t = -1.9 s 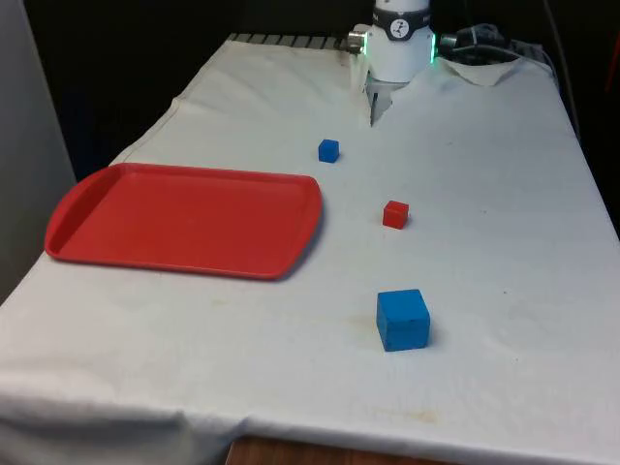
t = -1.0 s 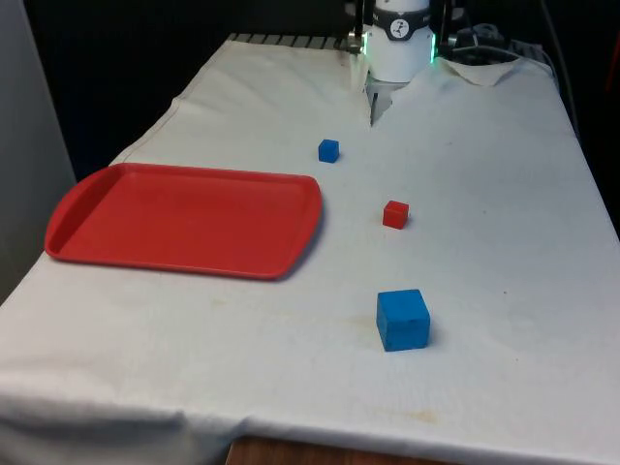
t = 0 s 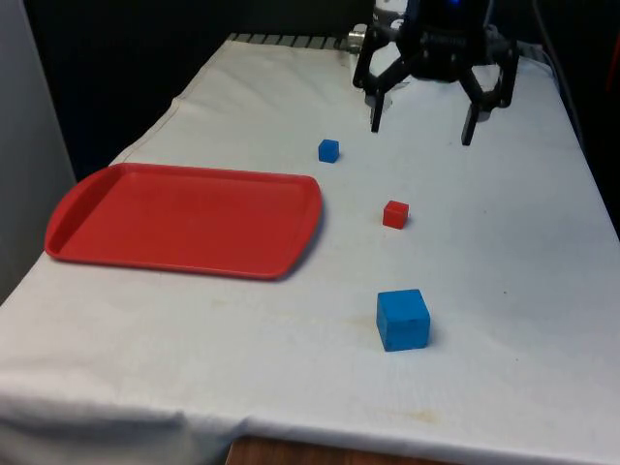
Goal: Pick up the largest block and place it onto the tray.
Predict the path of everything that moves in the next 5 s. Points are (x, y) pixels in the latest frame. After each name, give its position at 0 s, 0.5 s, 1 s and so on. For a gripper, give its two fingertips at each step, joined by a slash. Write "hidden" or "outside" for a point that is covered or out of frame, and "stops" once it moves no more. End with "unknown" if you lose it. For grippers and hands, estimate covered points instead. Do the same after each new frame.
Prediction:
black two-finger gripper: (375, 132)/(466, 145) (365, 145)/(456, 159) (362, 186)/(453, 198) (362, 223)/(451, 232) (367, 252)/(452, 255) (372, 278)/(454, 274) (377, 295)/(456, 286) (374, 305)/(452, 295) (365, 313)/(443, 304) (365, 321)/(434, 312) (371, 329)/(426, 321)

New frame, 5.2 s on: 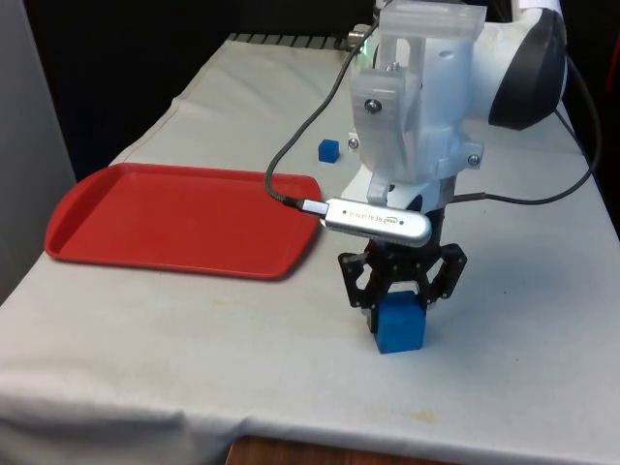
large blue block: (400, 322) (401, 297) (401, 273) (382, 248) (358, 223) (329, 211) (304, 201) (283, 190) (262, 180) (241, 177) (219, 185)
black two-finger gripper: (374, 332)/(423, 325) (373, 309)/(425, 301) (372, 285)/(427, 277) (353, 260)/(408, 253) (330, 234)/(384, 229) (302, 223)/(354, 218) (278, 211)/(328, 206) (258, 201)/(307, 196) (239, 190)/(285, 186) (219, 187)/(264, 183) (199, 194)/(242, 190)

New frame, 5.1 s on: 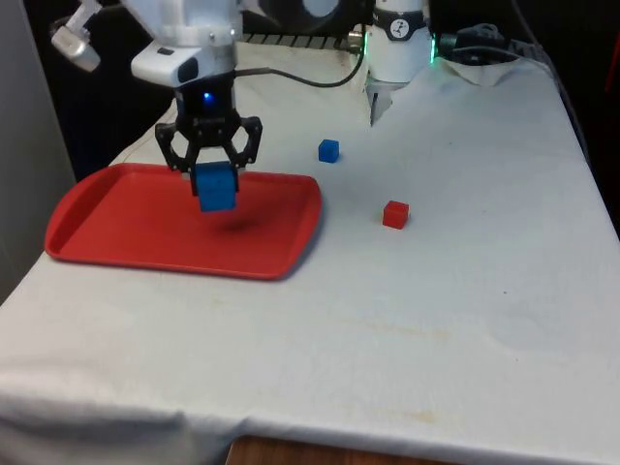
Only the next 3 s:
large blue block: (215, 186) (205, 202) (206, 214) stops
black two-finger gripper: (195, 196)/(237, 191) (186, 210)/(227, 206) (180, 211)/(232, 204) (174, 208)/(240, 201) (175, 197)/(244, 190) (177, 179)/(250, 173) (186, 166)/(265, 159)

